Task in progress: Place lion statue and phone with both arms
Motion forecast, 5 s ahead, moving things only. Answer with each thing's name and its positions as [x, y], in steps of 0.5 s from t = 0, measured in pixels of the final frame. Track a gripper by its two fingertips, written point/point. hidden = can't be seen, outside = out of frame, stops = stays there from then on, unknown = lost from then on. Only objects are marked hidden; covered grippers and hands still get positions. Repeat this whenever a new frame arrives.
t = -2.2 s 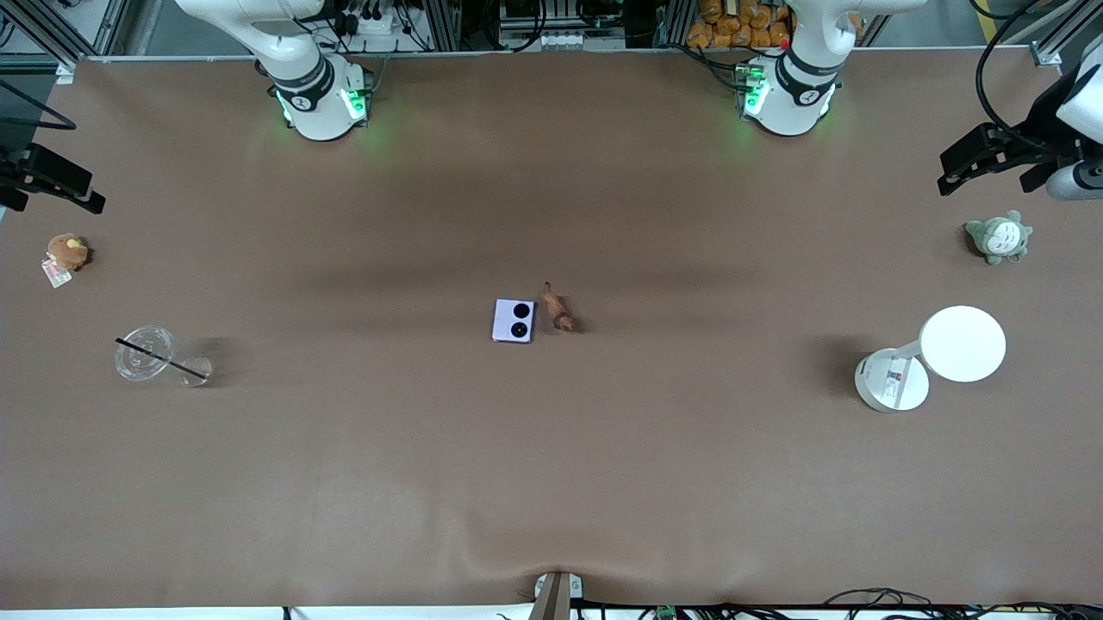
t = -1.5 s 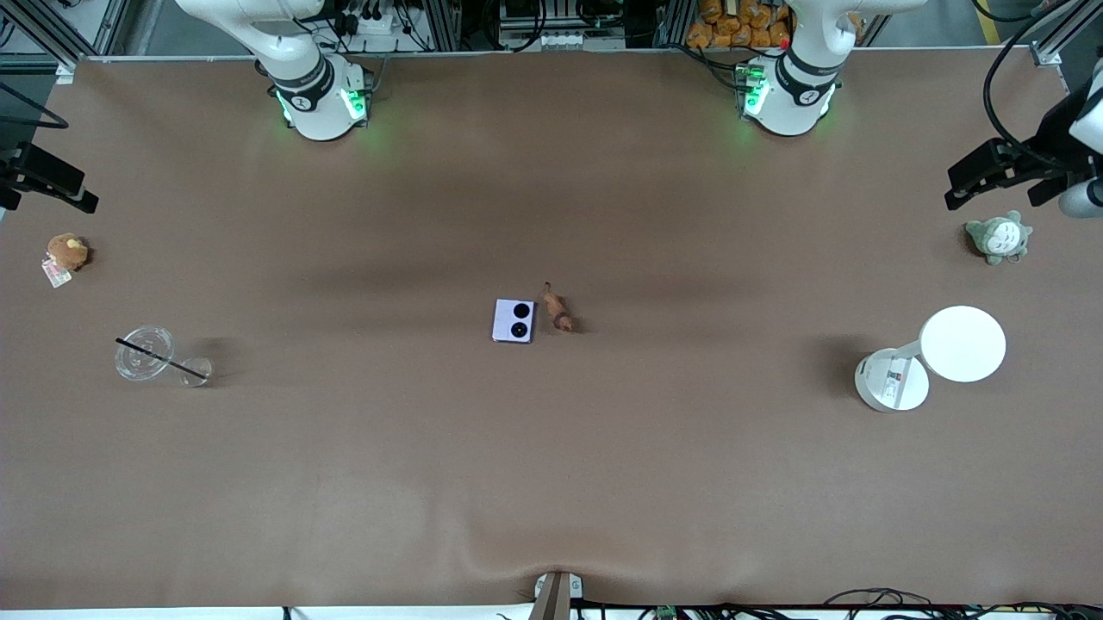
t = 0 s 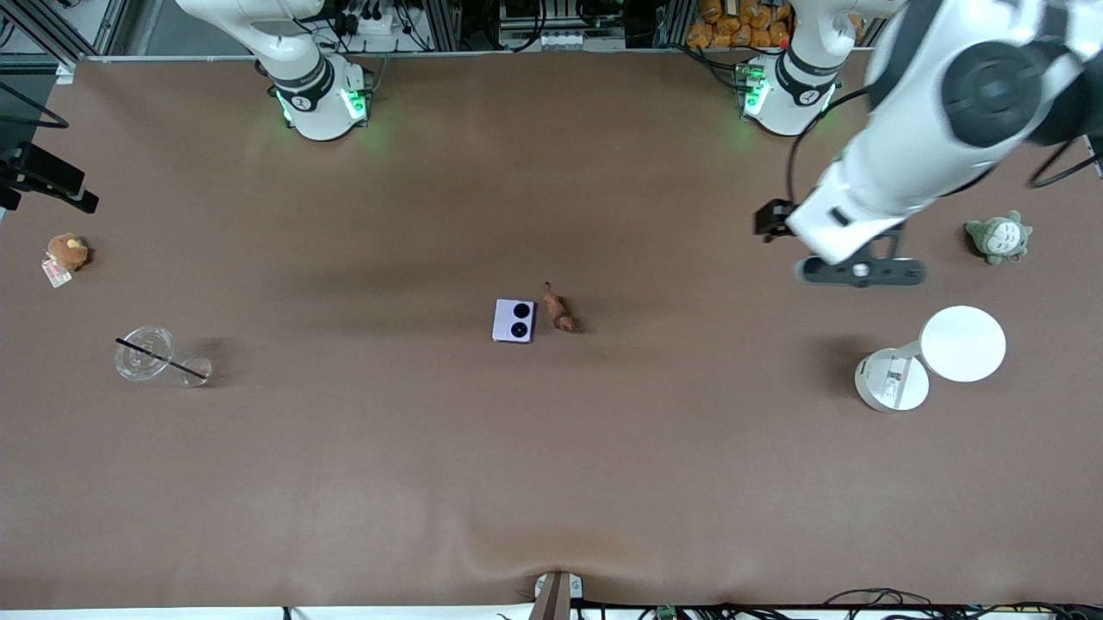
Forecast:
small brown lion statue: [558, 310] [558, 310] [558, 310] [558, 310] hidden hidden hidden hidden hidden hidden [750, 346]
robot's left gripper: [766, 240]/[833, 241] [686, 272]/[746, 271] [623, 287]/[681, 284] [570, 302]/[624, 295] [537, 310]/[584, 295] [528, 323]/[567, 301] [535, 325]/[567, 307] [552, 329]/[568, 322] [600, 351]/[617, 345] [677, 355]/[697, 353] [745, 363]/[764, 360]
robot's right gripper: [23, 205]/[95, 207] [23, 205]/[95, 207] [23, 205]/[95, 207] [23, 205]/[95, 207] [25, 205]/[96, 208] [54, 222]/[122, 222] [142, 280]/[201, 275] [214, 311]/[271, 314] [302, 350]/[354, 351] [379, 372]/[428, 368] [468, 343]/[514, 340]

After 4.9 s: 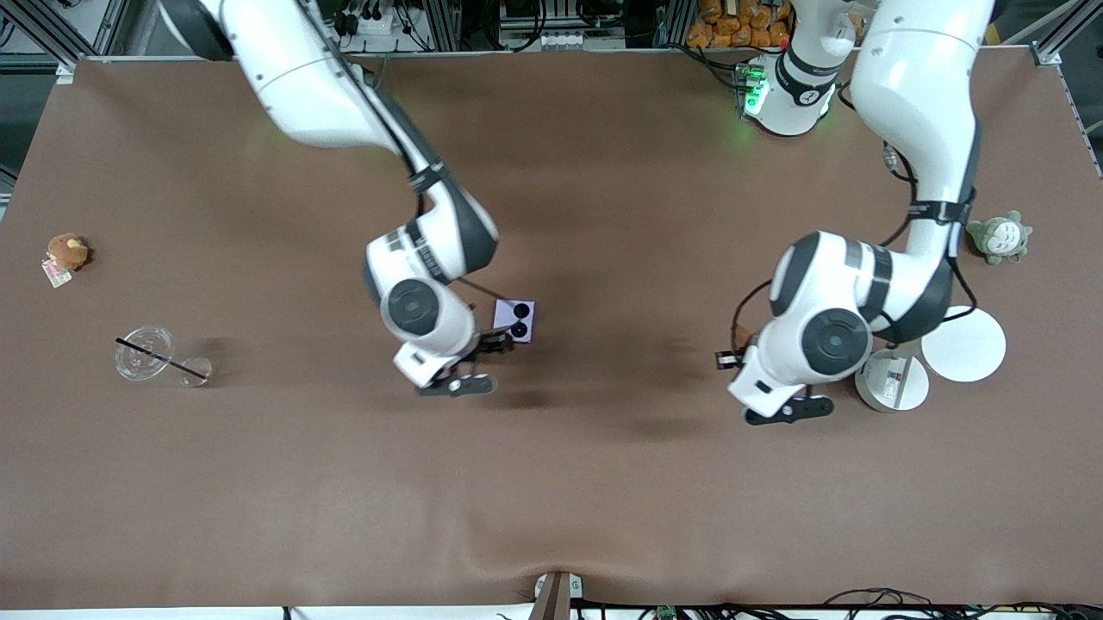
small brown lion statue: [750, 346] hidden [811, 353] [829, 358] hidden hidden hidden hidden hidden [832, 370] [832, 370]
lavender flip phone: [514, 320] [514, 320] [514, 320] [514, 320] [514, 320] [514, 320] [511, 322] [462, 338] [354, 370] [257, 387] [255, 386]
robot's left gripper: [736, 361]/[755, 358] [774, 370]/[792, 369] [792, 373]/[811, 374] [811, 377]/[829, 381] [821, 379]/[840, 384] [810, 373]/[850, 385] [808, 375]/[856, 389] [794, 363]/[847, 371] [823, 322]/[887, 324] [879, 300]/[953, 298] [915, 248]/[992, 242]
robot's right gripper: [454, 351]/[500, 347] [487, 333]/[532, 329] [482, 327]/[526, 327] [484, 323]/[528, 325] [488, 322]/[532, 323] [488, 322]/[531, 323] [492, 322]/[529, 323] [461, 336]/[499, 340] [343, 376]/[385, 380] [233, 390]/[276, 390] [237, 386]/[276, 388]

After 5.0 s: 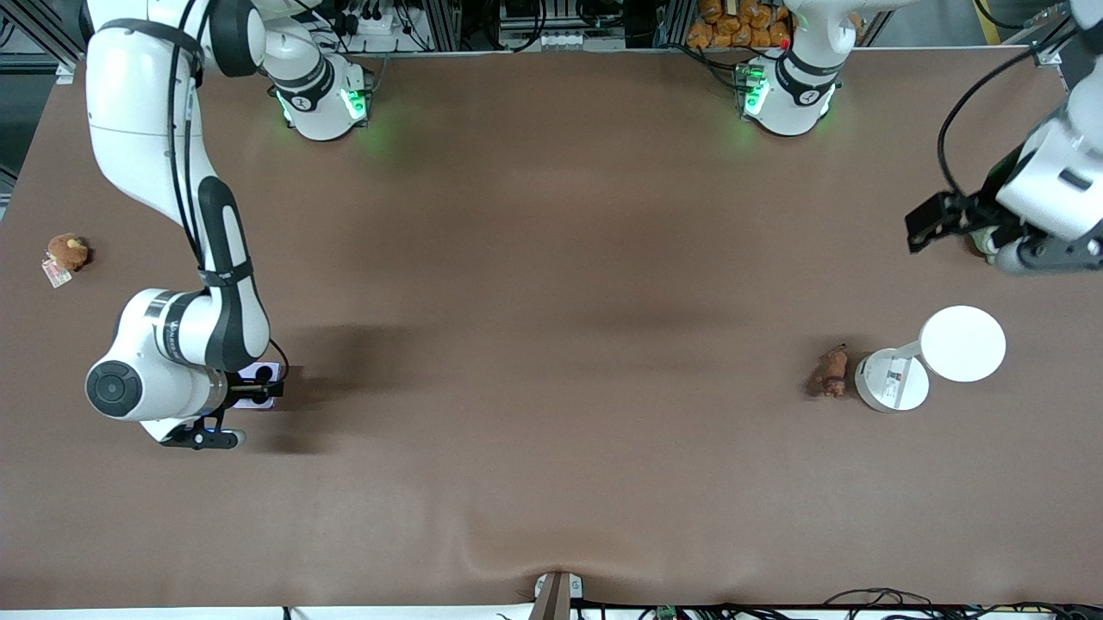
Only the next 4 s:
robot's left gripper: [913, 251]/[990, 246] [952, 189]/[1030, 182] [954, 167]/[1032, 160] [951, 168]/[1028, 161] [946, 167]/[1023, 161] [949, 167]/[1026, 163] [946, 171]/[1023, 167] stops
robot's right gripper: [236, 386]/[275, 388] [231, 383]/[268, 386] [230, 380]/[273, 383] [221, 394]/[266, 397] [171, 408]/[223, 408] [133, 342]/[190, 339] [94, 258]/[158, 255] [61, 236]/[126, 235] [50, 217]/[115, 217]

